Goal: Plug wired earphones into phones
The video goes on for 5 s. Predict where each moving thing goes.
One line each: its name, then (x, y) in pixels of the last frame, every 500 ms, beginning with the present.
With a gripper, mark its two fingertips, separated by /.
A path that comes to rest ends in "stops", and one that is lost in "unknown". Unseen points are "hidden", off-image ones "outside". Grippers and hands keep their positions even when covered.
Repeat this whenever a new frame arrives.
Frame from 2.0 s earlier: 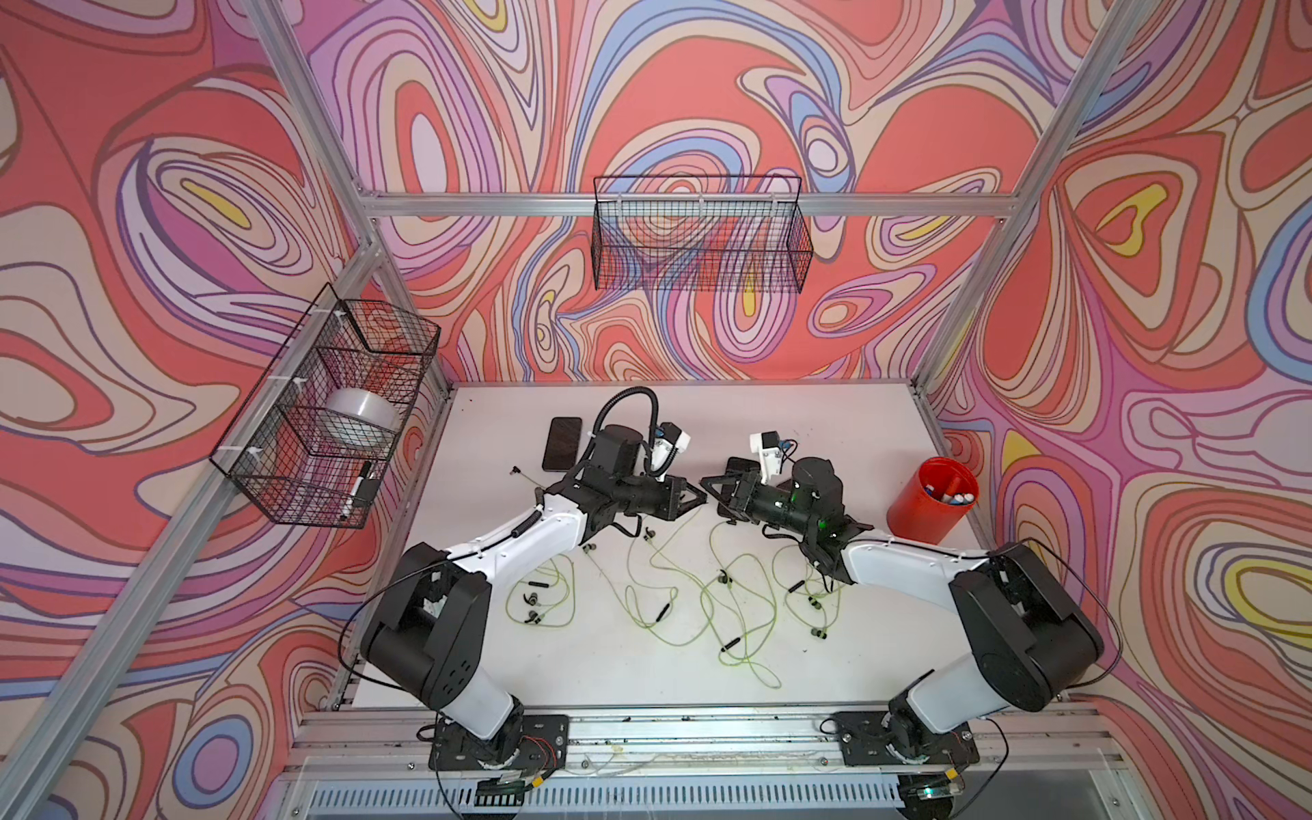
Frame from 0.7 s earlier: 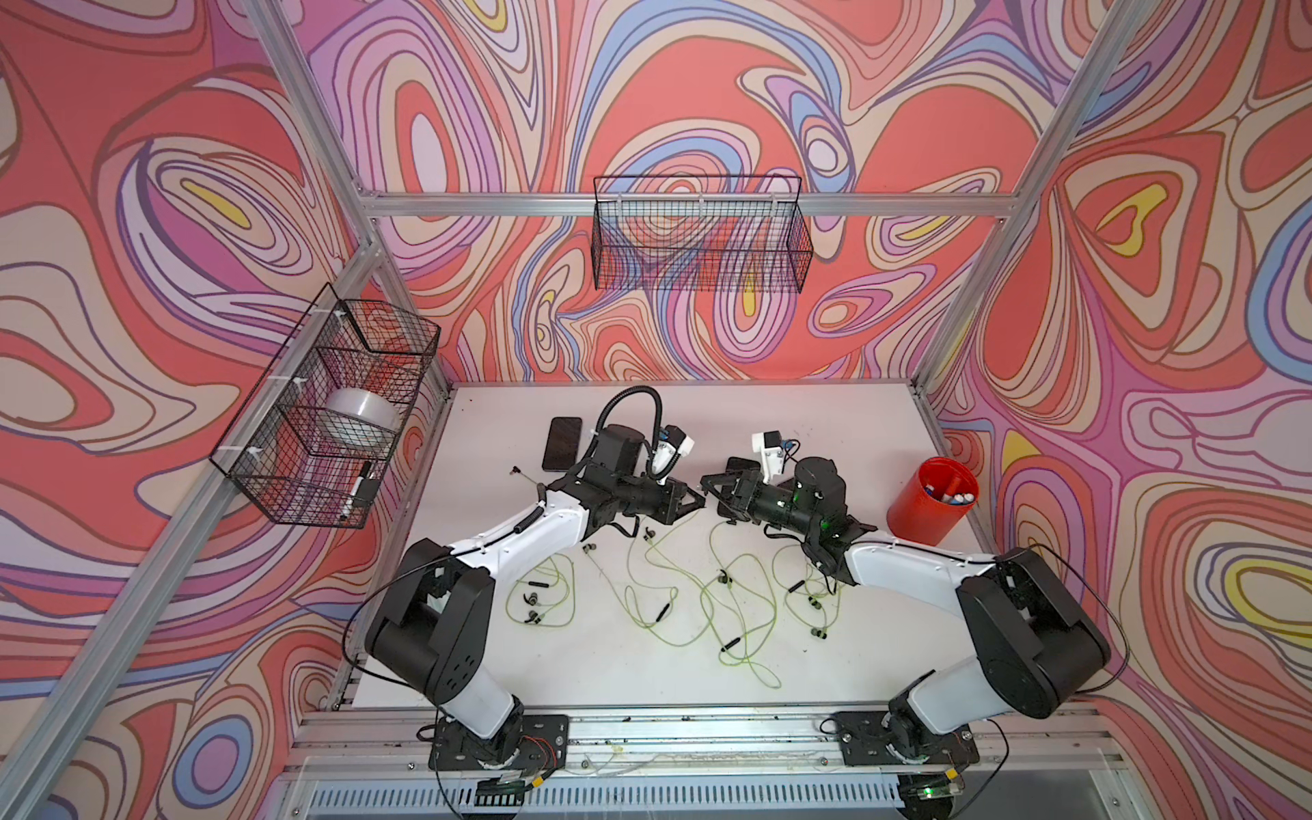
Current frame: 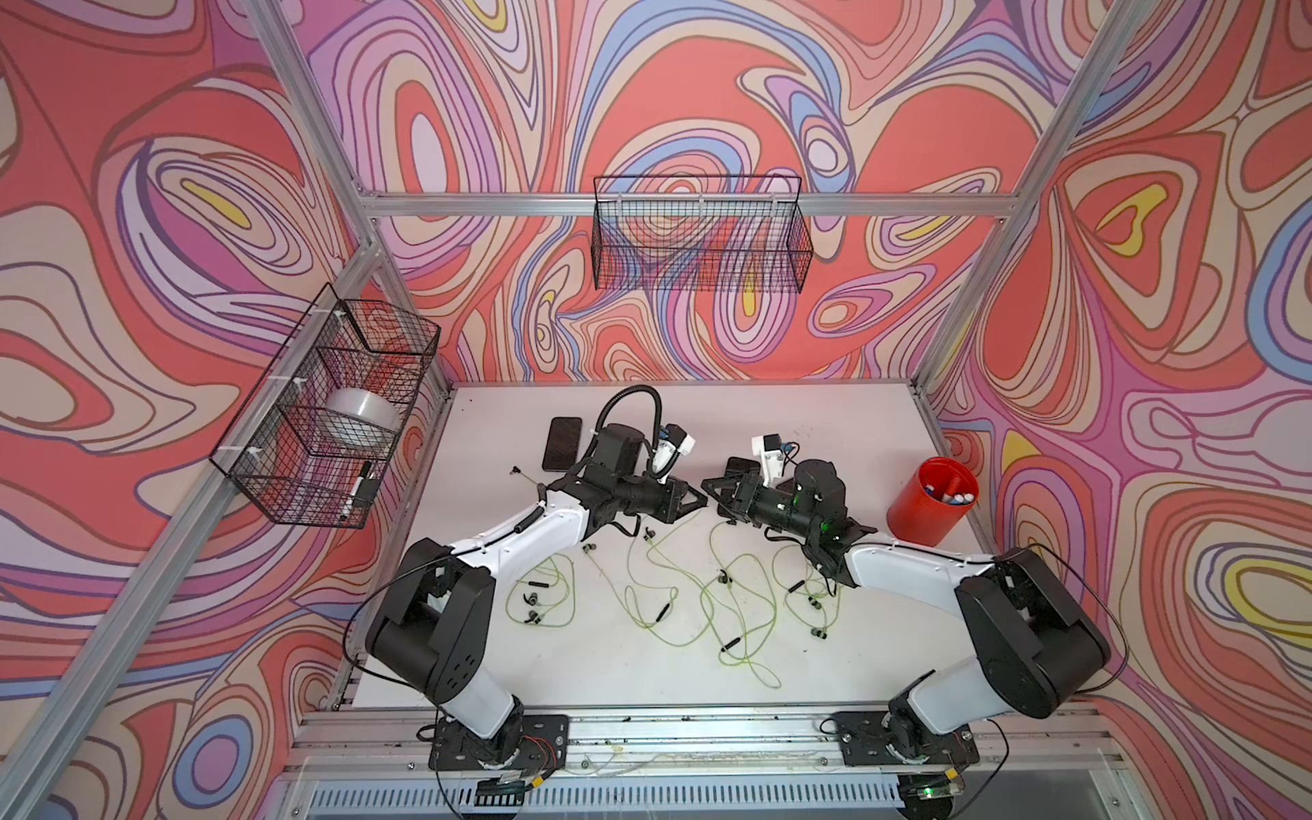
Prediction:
black phone: (617, 459) (617, 459) (617, 459) (617, 459) (617, 459) (617, 459) (616, 468) (610, 483) (608, 491) (610, 493) (635, 496)
robot's left gripper: (705, 501)/(706, 501) (706, 501)/(706, 502) (646, 474)/(673, 475) (608, 464)/(654, 462) (601, 457)/(644, 460) (600, 473)/(639, 477) (604, 476)/(633, 480) (593, 505)/(624, 505) (589, 488)/(631, 491) (597, 491)/(628, 493) (594, 497)/(627, 502)
robot's right gripper: (703, 483)/(706, 487) (704, 485)/(705, 486) (708, 489)/(709, 490) (717, 498)/(718, 498) (730, 507)/(732, 508) (737, 509)/(739, 509) (741, 511)/(743, 512) (723, 520)/(725, 521) stops

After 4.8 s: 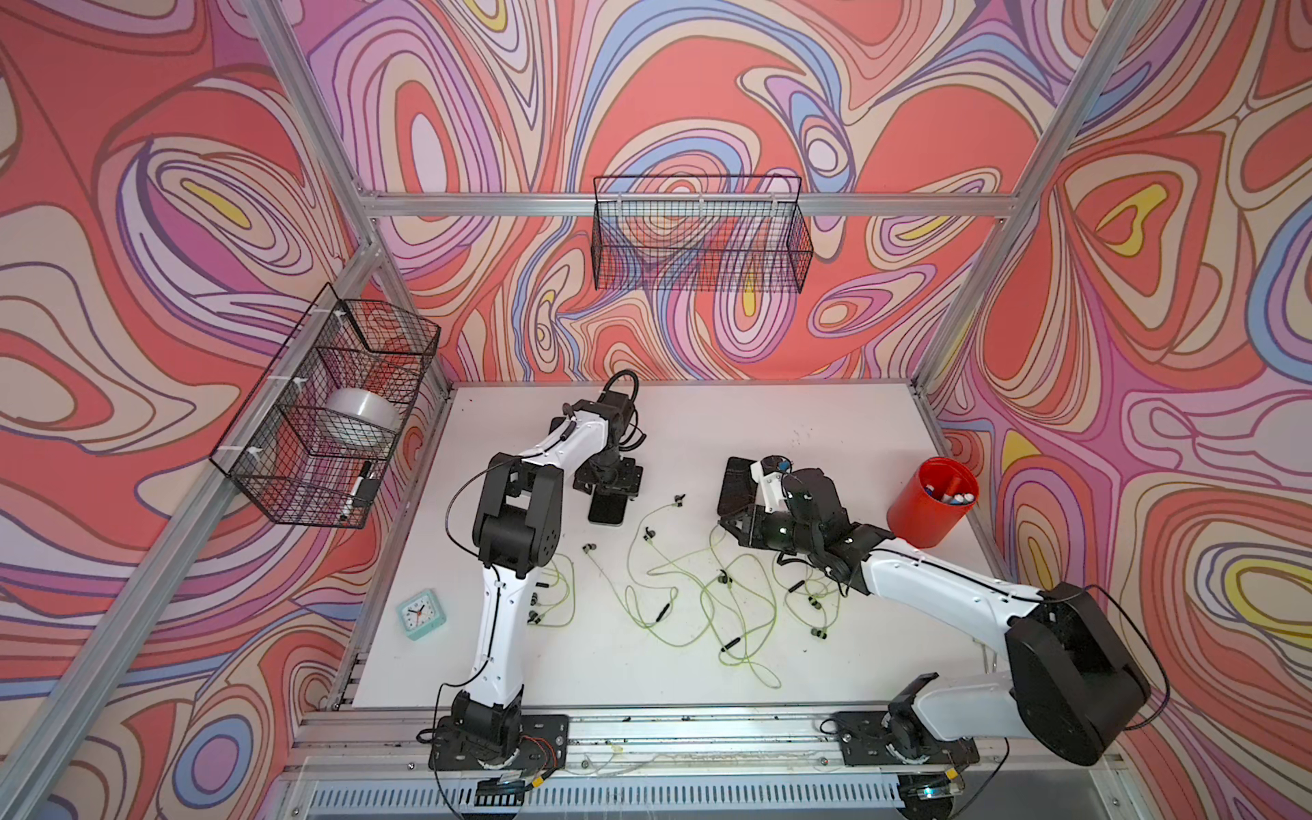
black phone: (611, 494) (671, 499) (731, 504) (767, 506) (767, 506) (765, 506) (756, 509) (745, 510) (720, 503) (663, 482) (619, 494)
robot's left gripper: (592, 494)/(630, 499) (599, 498)/(622, 500) (597, 499)/(628, 497) (662, 457)/(703, 472) (745, 473)/(772, 502) (755, 490)/(779, 523) (757, 497)/(775, 527) (749, 496)/(765, 523) (720, 486)/(743, 509) (651, 460)/(685, 467) (595, 498)/(623, 473)
robot's right gripper: (722, 521)/(724, 522) (724, 523)/(726, 523) (726, 525)/(728, 525) (806, 502)/(808, 503) (826, 523)/(828, 525) (818, 495)/(820, 497) (797, 499)/(799, 501) (788, 496)/(790, 497) (798, 495)/(800, 496) (763, 515)/(764, 516) (683, 545)/(684, 546)

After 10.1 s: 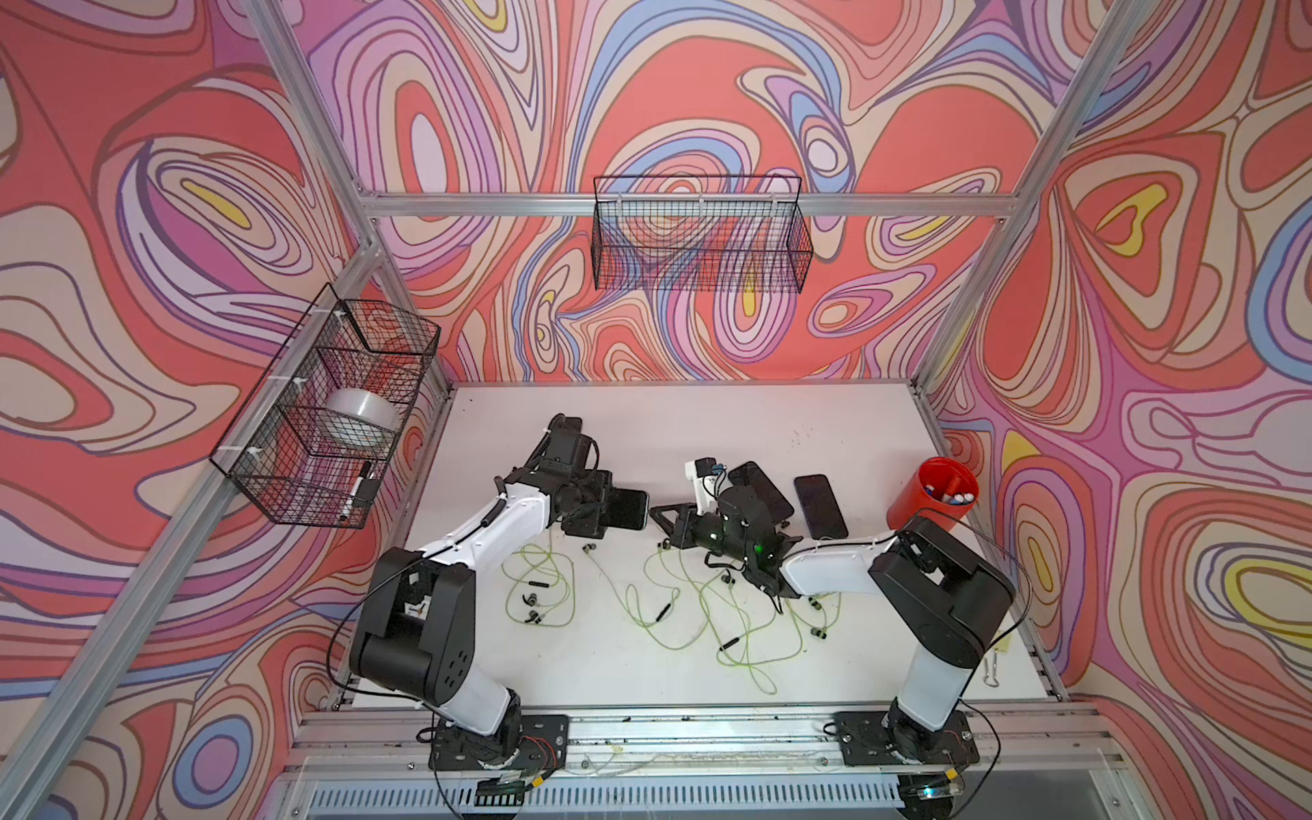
black phone: (615, 506) (615, 506) (625, 492) (637, 472) (658, 476) stops
robot's left gripper: (606, 525)/(611, 489) (609, 524)/(613, 488) (610, 507)/(623, 473) (621, 469)/(650, 454) (637, 470)/(677, 465) (574, 451)/(617, 446) (535, 490)/(559, 475) (545, 496)/(551, 493) (584, 507)/(585, 507) (618, 544)/(619, 543) (625, 551)/(626, 551)
robot's right gripper: (651, 512)/(652, 512) (648, 509)/(650, 509) (656, 508)/(676, 507) (692, 520)/(714, 520) (695, 524)/(717, 524) (697, 527)/(719, 527) (696, 536)/(719, 535) (698, 539)/(720, 537) (690, 531)/(710, 532) (666, 519)/(682, 525) (623, 520)/(641, 528)

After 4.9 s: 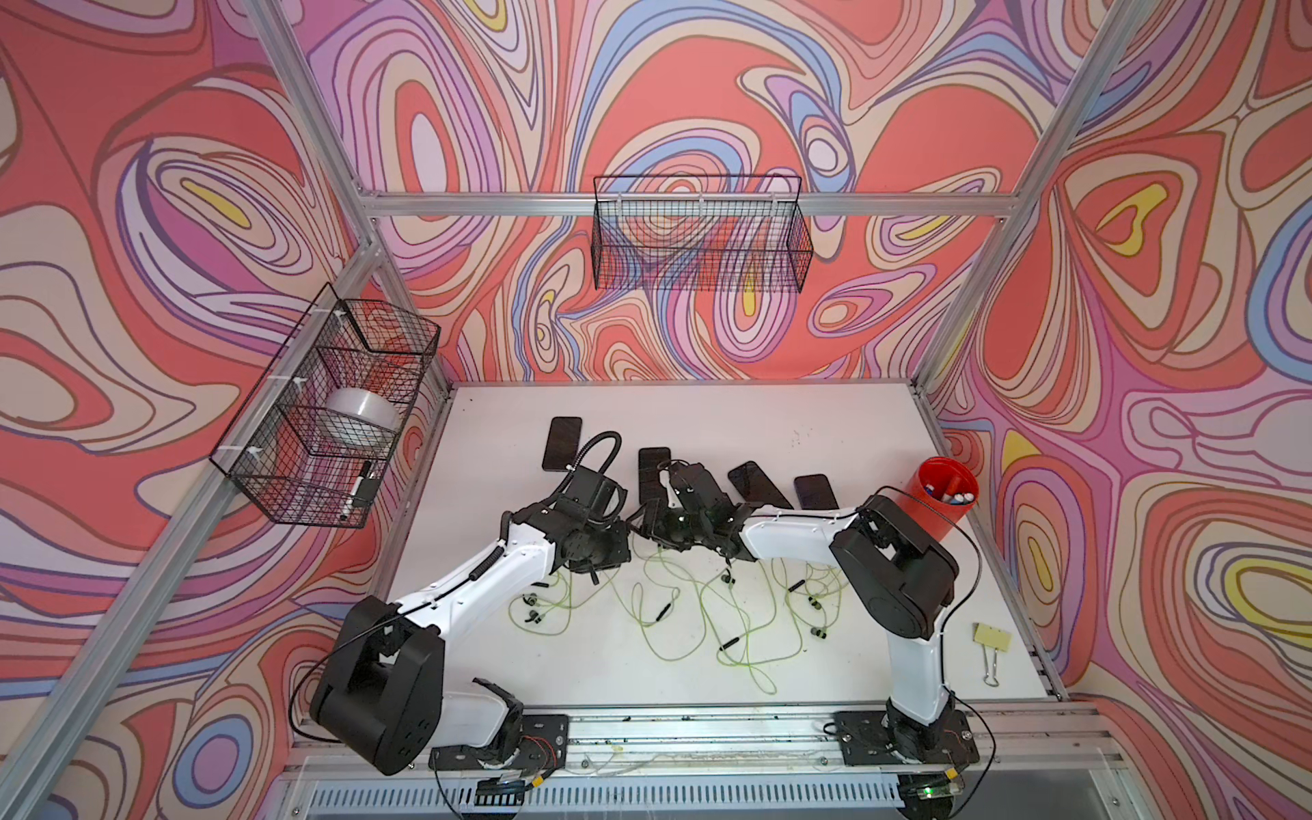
robot's left gripper: (623, 554)/(624, 554) (630, 551)/(630, 551) (629, 544)/(629, 544) (628, 541)/(628, 541) (630, 539)/(631, 539) (592, 513)/(627, 501) (631, 500)/(638, 489) (635, 490)/(640, 483) (635, 489)/(640, 481) (637, 485)/(637, 485) (646, 487)/(647, 487)
robot's right gripper: (627, 522)/(644, 530) (622, 526)/(628, 529) (624, 525)/(636, 530) (635, 511)/(653, 522) (621, 513)/(629, 518) (657, 510)/(657, 510) (661, 503)/(661, 503) (649, 498)/(649, 498) (647, 494)/(647, 495) (646, 494)/(646, 494) (665, 486)/(670, 493)

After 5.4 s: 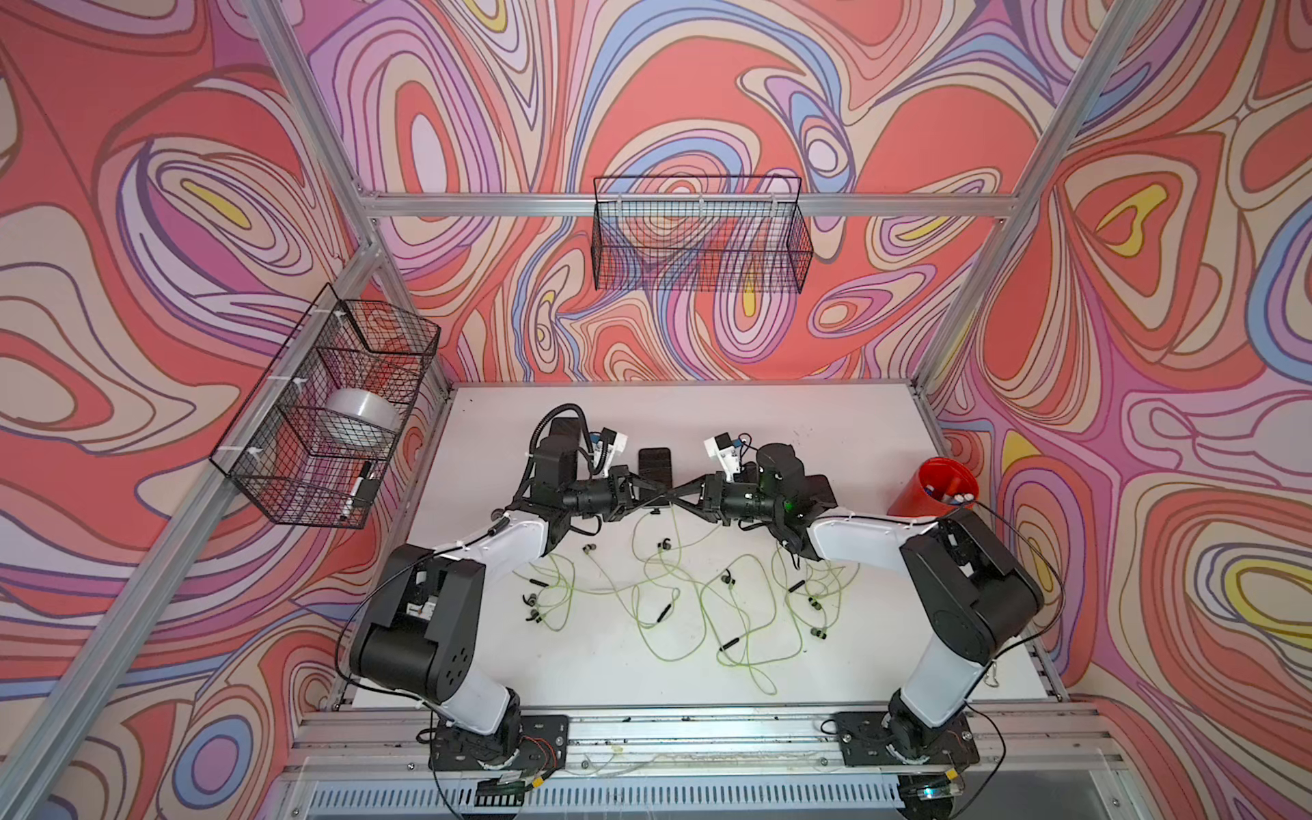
robot's left gripper: (664, 491)/(665, 490) (666, 489)/(666, 488) (666, 486)/(666, 486) (665, 484)/(666, 484) (655, 488)/(666, 478) (565, 428)/(610, 422) (549, 431)/(591, 436) (548, 447)/(589, 453) stops
robot's right gripper: (667, 494)/(670, 497) (668, 489)/(669, 491) (668, 490)/(669, 491) (667, 490)/(668, 491) (667, 493)/(668, 494) (682, 500)/(683, 501) (687, 529)/(688, 529) (692, 531)/(694, 531) stops

